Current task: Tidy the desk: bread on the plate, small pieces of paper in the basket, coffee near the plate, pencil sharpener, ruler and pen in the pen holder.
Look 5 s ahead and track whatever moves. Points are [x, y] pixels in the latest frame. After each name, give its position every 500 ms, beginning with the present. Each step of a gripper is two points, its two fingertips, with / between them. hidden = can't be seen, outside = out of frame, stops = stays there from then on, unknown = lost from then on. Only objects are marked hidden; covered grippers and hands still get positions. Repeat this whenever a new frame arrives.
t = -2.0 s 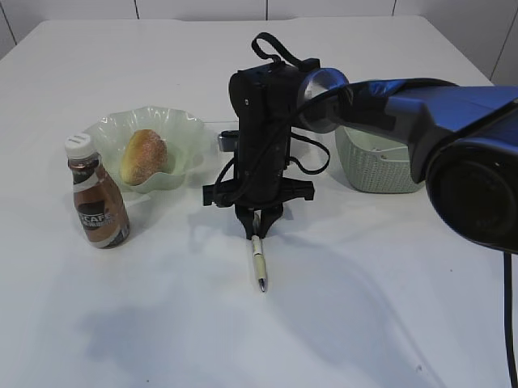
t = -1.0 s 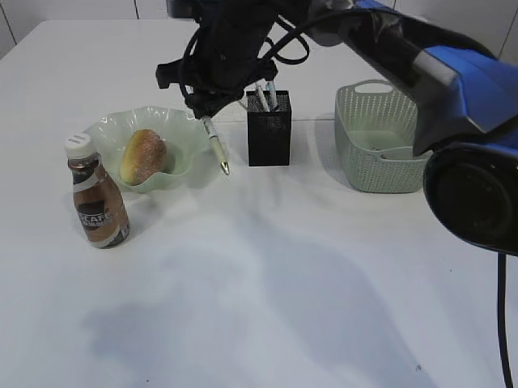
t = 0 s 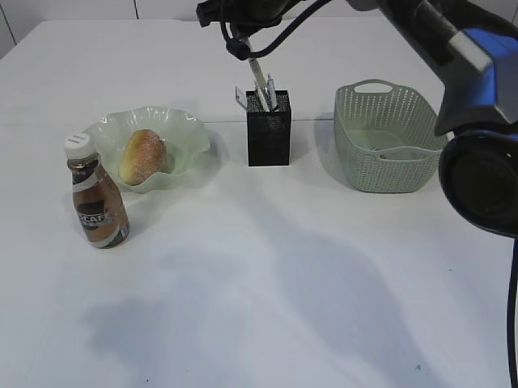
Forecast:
cream white pen: [250, 51] [256, 32] [260, 28] [264, 24] hidden hidden hidden hidden hidden hidden hidden
robot's right gripper: [244, 28]/[251, 26] [247, 7]/[253, 6] [248, 11]/[254, 9] [259, 3]/[265, 2] outside outside outside outside outside outside outside

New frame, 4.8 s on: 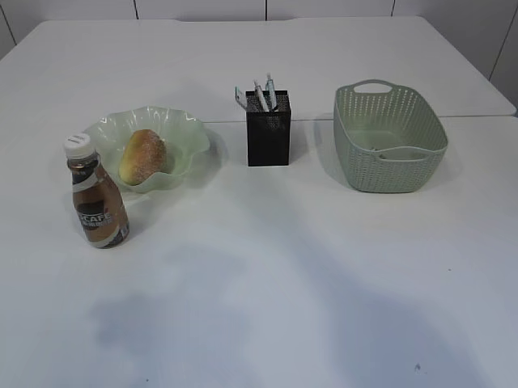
cream white pen: hidden hidden [291, 8] [270, 25] [260, 41] [272, 46] [286, 46] [277, 53] [276, 77] [274, 100] [274, 119]
robot's right gripper: outside outside outside outside [257, 1]/outside [276, 28]/[283, 27] [291, 28]/[297, 27] [279, 37]/[285, 36] [276, 63]/[282, 62] [268, 66]/[289, 64] [263, 1]/outside

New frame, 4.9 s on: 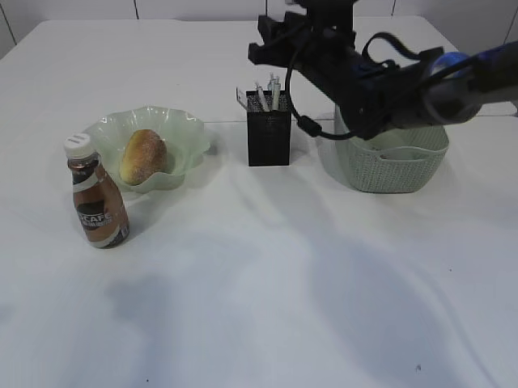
robot's right gripper: [263, 21]/[287, 17] outside [373, 8]/[407, 3] [444, 58]/[475, 52] outside outside stops

